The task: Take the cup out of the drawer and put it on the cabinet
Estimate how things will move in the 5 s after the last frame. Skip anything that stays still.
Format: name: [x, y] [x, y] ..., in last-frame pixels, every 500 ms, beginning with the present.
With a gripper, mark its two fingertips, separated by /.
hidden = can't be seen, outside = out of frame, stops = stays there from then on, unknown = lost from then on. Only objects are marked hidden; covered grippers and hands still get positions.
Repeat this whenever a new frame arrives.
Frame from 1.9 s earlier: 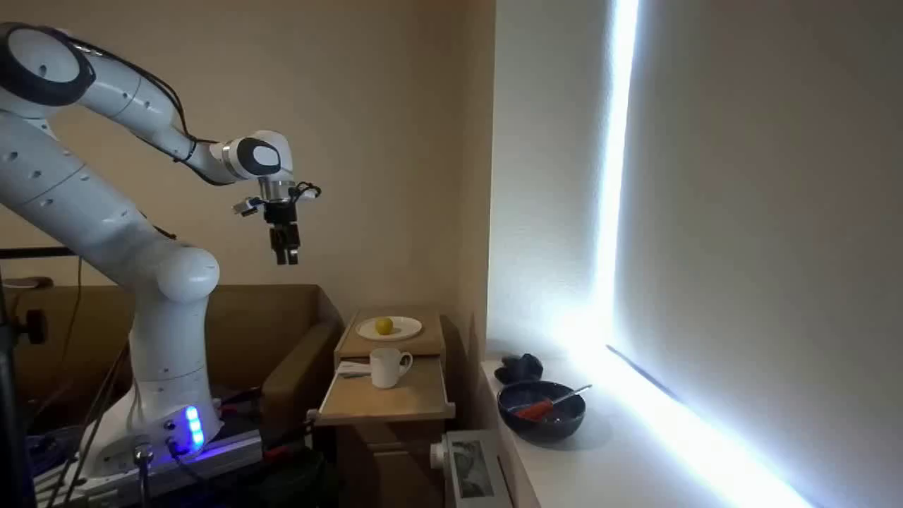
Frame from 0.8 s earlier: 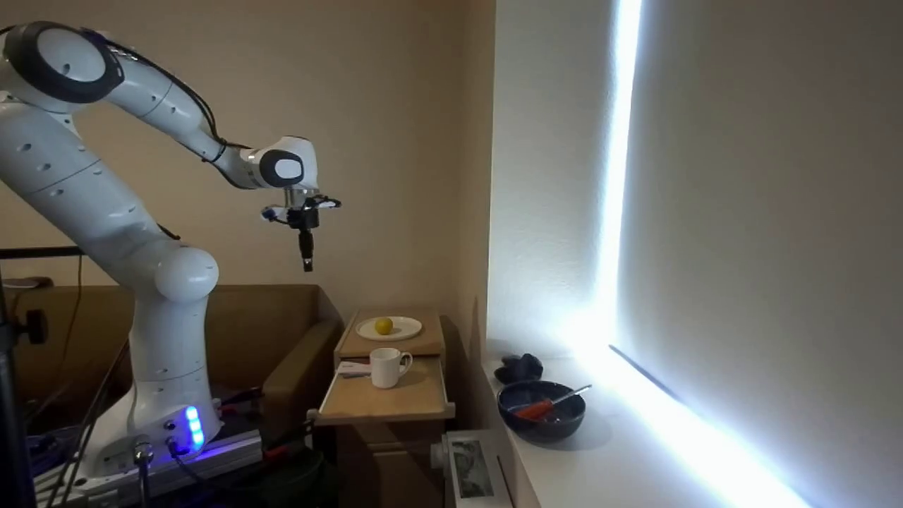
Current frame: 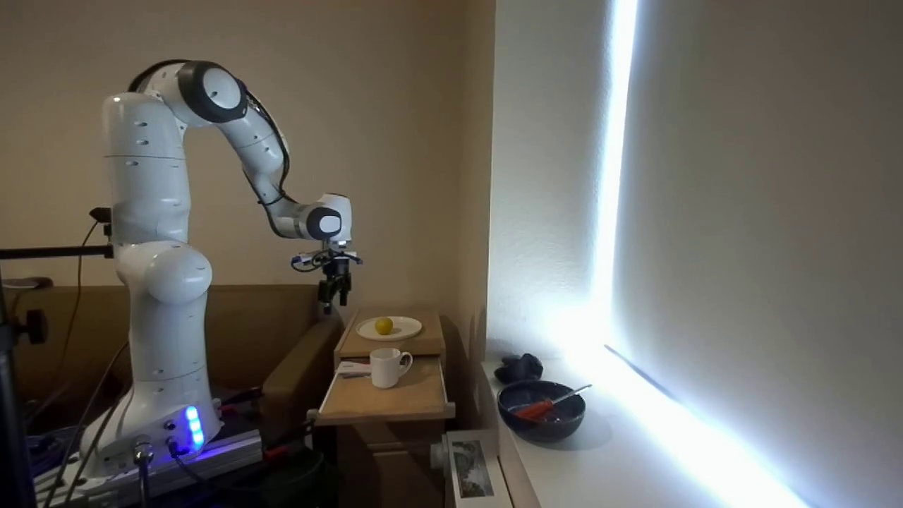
white mug: [388, 368] [388, 368] [388, 368] [388, 368] [388, 368] [388, 368] [387, 369] [384, 370] [380, 371] [382, 329] [372, 303]
gripper: [329, 313]/[342, 305] [363, 328]/[380, 319] [374, 334]/[392, 324] [386, 343]/[404, 331] [385, 353]/[404, 342] [383, 361]/[404, 350] [387, 362]/[401, 355] [393, 362]/[395, 361] [390, 363]/[391, 362] [390, 320]/[391, 320] [380, 297]/[381, 297]

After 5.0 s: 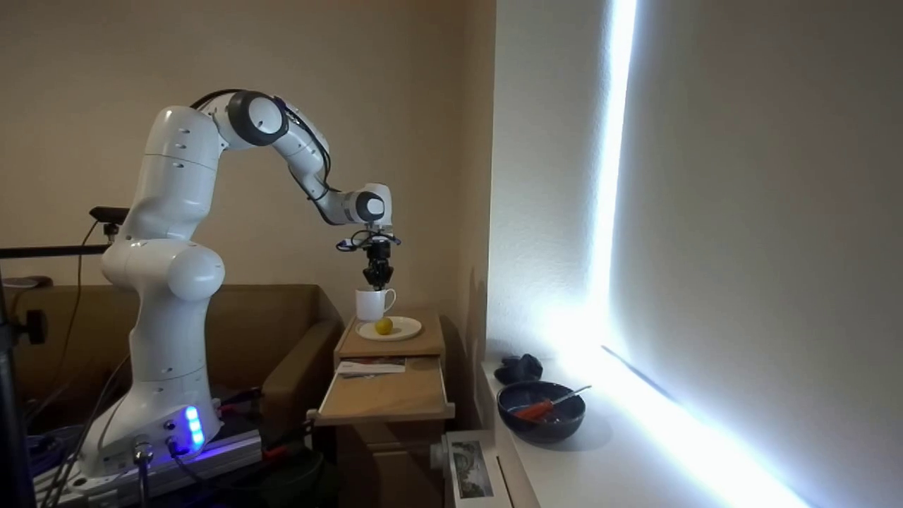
white mug: [372, 303] [378, 318] [394, 323] [402, 325] [414, 327] [423, 328] [423, 329] stops
gripper: [380, 297]/[381, 297] [381, 313]/[382, 312] [405, 316]/[407, 316] [410, 319]/[411, 318] [422, 320]/[424, 320] [435, 323]/[436, 323] [431, 325]/[432, 325] [428, 327]/[429, 327] [425, 328]/[426, 328] stops

